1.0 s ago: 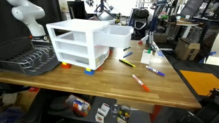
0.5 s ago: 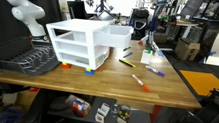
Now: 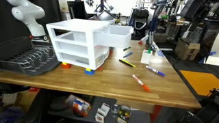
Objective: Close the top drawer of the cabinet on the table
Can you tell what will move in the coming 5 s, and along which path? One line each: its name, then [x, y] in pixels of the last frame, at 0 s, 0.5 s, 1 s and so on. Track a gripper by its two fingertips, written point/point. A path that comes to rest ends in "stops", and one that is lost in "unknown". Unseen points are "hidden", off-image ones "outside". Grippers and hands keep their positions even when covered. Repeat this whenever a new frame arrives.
translucent white plastic drawer: [102, 35] [102, 35] [102, 35] [102, 35] [102, 35] [102, 35] [100, 35] [96, 35] [89, 34] [84, 33] [82, 33]
gripper: [191, 30]/[184, 31] [178, 32]/[171, 29] [170, 32]/[162, 26] [153, 38]/[146, 32] [146, 33]/[144, 32] [138, 34]/[138, 34] [132, 34]/[132, 34] [124, 36]/[124, 36] [116, 35]/[116, 35] [109, 35]/[108, 34] [105, 35]/[105, 35]

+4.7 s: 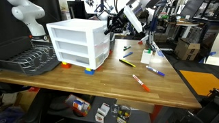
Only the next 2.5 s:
gripper: [106, 35]/[106, 34] [105, 35]/[105, 35] [118, 37]/[118, 37] [138, 43]/[138, 43] [163, 48]/[162, 48] [163, 48]/[162, 48]

